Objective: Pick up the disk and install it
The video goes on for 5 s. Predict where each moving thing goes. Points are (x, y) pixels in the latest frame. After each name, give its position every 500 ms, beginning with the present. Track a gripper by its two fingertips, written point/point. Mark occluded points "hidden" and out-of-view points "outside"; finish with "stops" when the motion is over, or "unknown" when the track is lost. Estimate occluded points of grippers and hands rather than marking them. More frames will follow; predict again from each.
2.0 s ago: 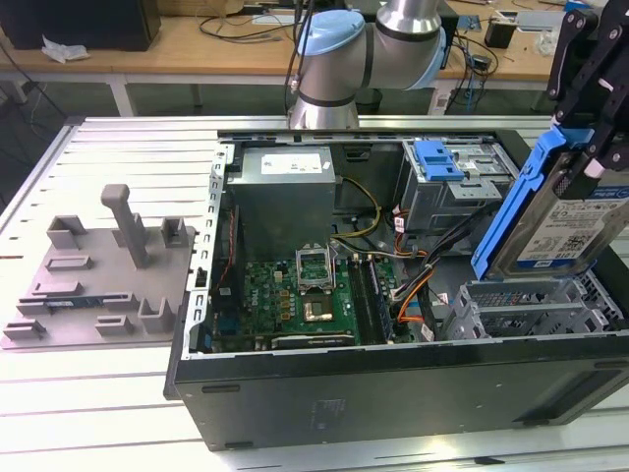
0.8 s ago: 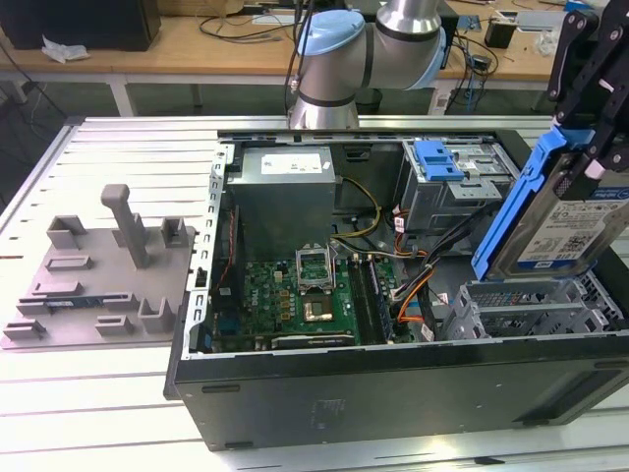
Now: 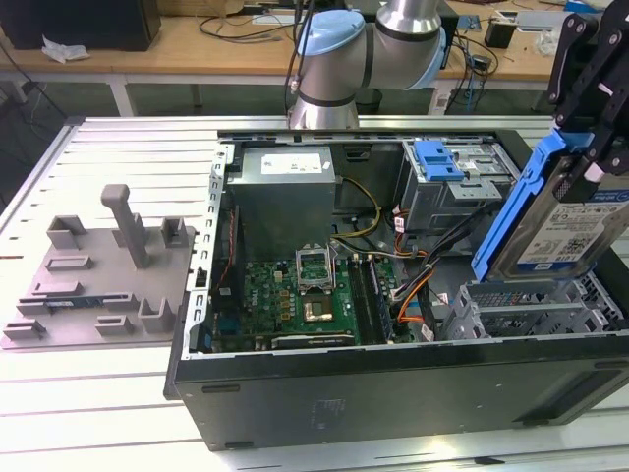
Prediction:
hard drive in blue caddy: (570, 210) (570, 212) (570, 214) (570, 216) (570, 218) (569, 220) (569, 221) (568, 223) stops
gripper: (551, 172)/(569, 195) (551, 173)/(569, 196) (551, 175)/(568, 198) (551, 177)/(568, 201) (551, 179)/(568, 203) (550, 181)/(567, 205) (550, 183)/(567, 207) (549, 185)/(566, 209) (548, 187)/(565, 210) stops

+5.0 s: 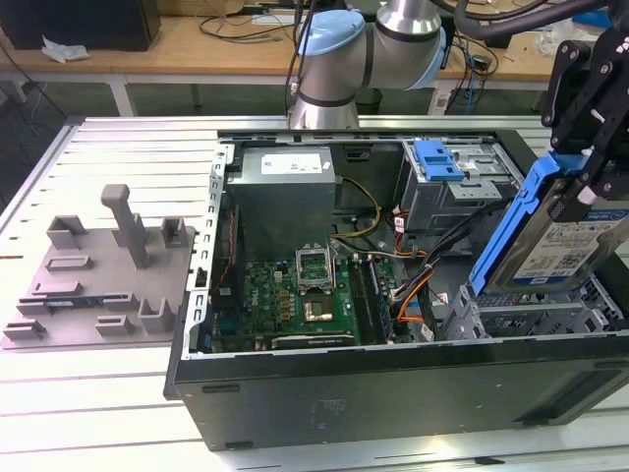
gripper: (546, 190)/(563, 214) (545, 191)/(562, 215) (546, 193)/(562, 217) (545, 195)/(561, 219) (544, 196)/(561, 220) (543, 199)/(559, 223) (542, 200)/(558, 224) (541, 201)/(557, 225) (541, 201)/(557, 225) (545, 196)/(561, 220) (550, 190)/(567, 214)

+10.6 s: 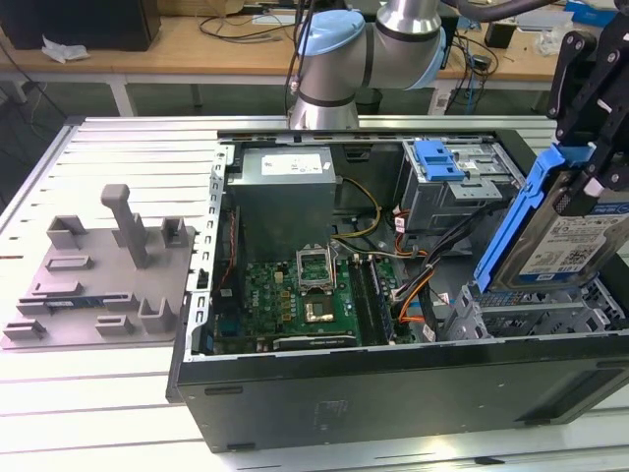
hard drive in blue caddy: (572, 221) (570, 225) (569, 227) (567, 229) (565, 232) (563, 236) (560, 241) (556, 245) (553, 249) (548, 256) (544, 263)
gripper: (552, 185)/(569, 208) (550, 188)/(567, 211) (548, 190)/(565, 214) (546, 193)/(563, 217) (545, 195)/(562, 219) (543, 199)/(559, 223) (539, 205)/(555, 229) (536, 210)/(551, 234) (534, 214)/(549, 238) (530, 220)/(545, 243) (526, 226)/(540, 249)

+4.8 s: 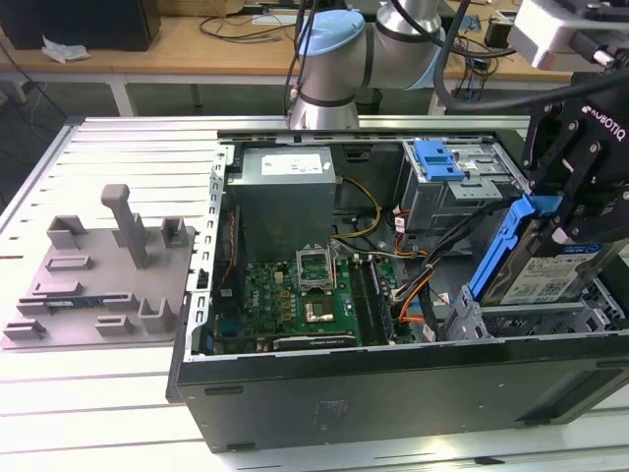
hard drive in blue caddy: (545, 261) (543, 266) (540, 270) (529, 286) (514, 309) (504, 323) stops
gripper: (527, 224)/(541, 248) (525, 228)/(539, 252) (521, 235)/(534, 258) (517, 240)/(530, 264) (513, 241)/(530, 270) (511, 235)/(533, 275) (511, 236)/(533, 276) (511, 236)/(533, 276) (511, 236)/(533, 276) (508, 230)/(530, 268) (502, 215)/(524, 247)

